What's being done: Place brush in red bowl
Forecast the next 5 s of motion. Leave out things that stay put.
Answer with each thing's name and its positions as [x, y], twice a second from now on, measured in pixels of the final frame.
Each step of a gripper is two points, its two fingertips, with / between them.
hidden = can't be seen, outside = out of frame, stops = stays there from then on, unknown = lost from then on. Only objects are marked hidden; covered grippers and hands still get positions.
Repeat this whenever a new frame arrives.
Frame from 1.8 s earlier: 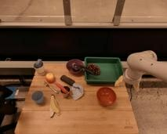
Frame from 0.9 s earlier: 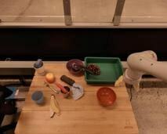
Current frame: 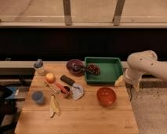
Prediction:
robot's right gripper: [118, 85]/[137, 89] [112, 78]/[131, 80] [103, 73]/[118, 69] [98, 74]/[112, 67] [98, 74]/[113, 67] [90, 72]/[104, 63] [85, 68]/[96, 58] [85, 67]/[96, 57] [82, 68]/[92, 58] [76, 68]/[86, 57] [76, 68]/[86, 58]

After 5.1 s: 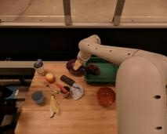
black-handled brush: [82, 69] [82, 69] [82, 69] [82, 69] [82, 69] [82, 69] [82, 69] [80, 65] [80, 61] [85, 61] [91, 63]
robot's right gripper: [76, 68]/[86, 58] [74, 69]/[83, 59] [75, 70]/[84, 60] [77, 71]/[86, 62] [78, 70]/[83, 65] [80, 69]/[81, 67] [79, 69]/[81, 68] [78, 64]/[79, 62] [78, 59]/[80, 57] [85, 59]/[87, 57] [90, 60]/[92, 58]

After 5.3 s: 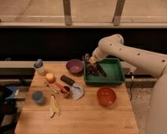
black-handled brush: [94, 64] [101, 70] [107, 77] [113, 85] [114, 90] [114, 93] [114, 98] [114, 102] [112, 102] [112, 102] [112, 108]
robot's right gripper: [93, 61]/[95, 59] [99, 65]/[101, 63] [104, 72]/[106, 70] [109, 79]/[111, 77] [110, 82]/[113, 81] [111, 86]/[113, 85] [110, 90]/[113, 89] [111, 94]/[114, 93] [109, 95]/[112, 94] [105, 96]/[115, 92] [102, 97]/[116, 91]

